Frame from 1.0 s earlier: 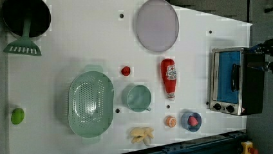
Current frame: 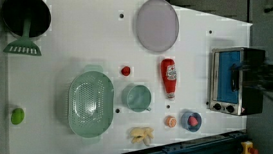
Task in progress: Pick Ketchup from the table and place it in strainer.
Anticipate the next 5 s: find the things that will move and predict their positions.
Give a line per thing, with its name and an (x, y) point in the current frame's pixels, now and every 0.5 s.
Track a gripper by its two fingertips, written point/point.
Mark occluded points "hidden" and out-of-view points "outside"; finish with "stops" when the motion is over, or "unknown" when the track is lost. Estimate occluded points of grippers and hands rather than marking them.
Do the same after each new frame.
red plush ketchup bottle: (169, 77) (169, 77) (169, 77) (169, 77) (170, 76) (183, 67) (191, 62) (156, 73) (115, 94) (99, 105) (93, 110)
black robot gripper: (230, 68)/(234, 83) (183, 80)/(194, 81) (174, 81)/(187, 81) (165, 80)/(178, 80) (162, 84)/(174, 83) (178, 75)/(187, 76) (187, 69)/(196, 70) (151, 83)/(161, 84) (111, 100)/(121, 99) (101, 98)/(112, 98) (127, 92)/(140, 94)

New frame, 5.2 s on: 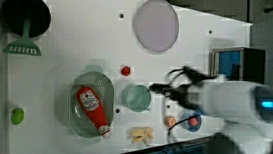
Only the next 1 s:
black robot gripper: (150, 88)/(162, 91) (243, 62)/(253, 83) outside

